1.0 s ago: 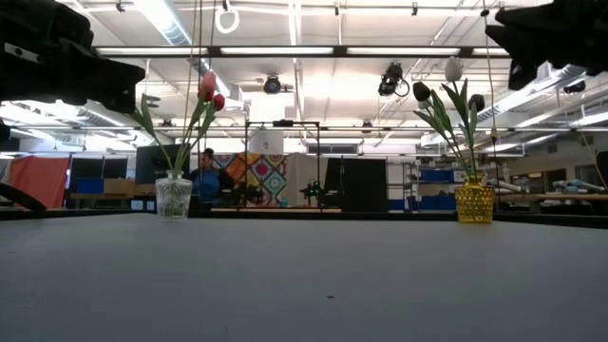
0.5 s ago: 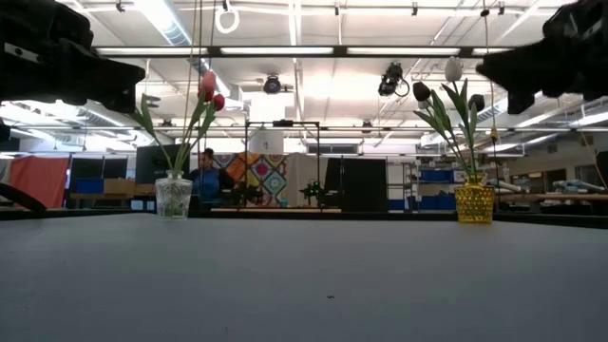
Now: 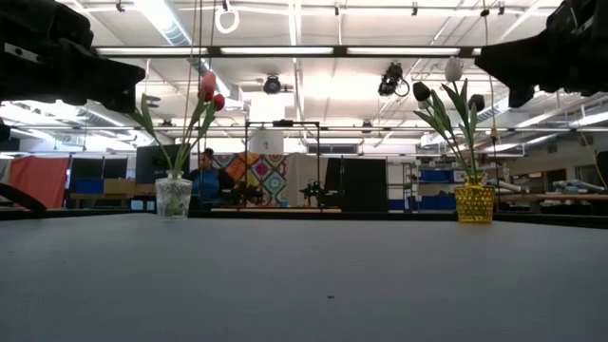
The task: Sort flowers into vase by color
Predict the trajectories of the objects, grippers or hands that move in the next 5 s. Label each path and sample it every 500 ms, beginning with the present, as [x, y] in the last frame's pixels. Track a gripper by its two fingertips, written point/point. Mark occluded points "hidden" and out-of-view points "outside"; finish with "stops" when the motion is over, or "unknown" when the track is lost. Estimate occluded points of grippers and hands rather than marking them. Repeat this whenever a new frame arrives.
robot's right gripper: [481, 54]/[475, 62] [495, 31]/[485, 41] [497, 23]/[487, 33] stops

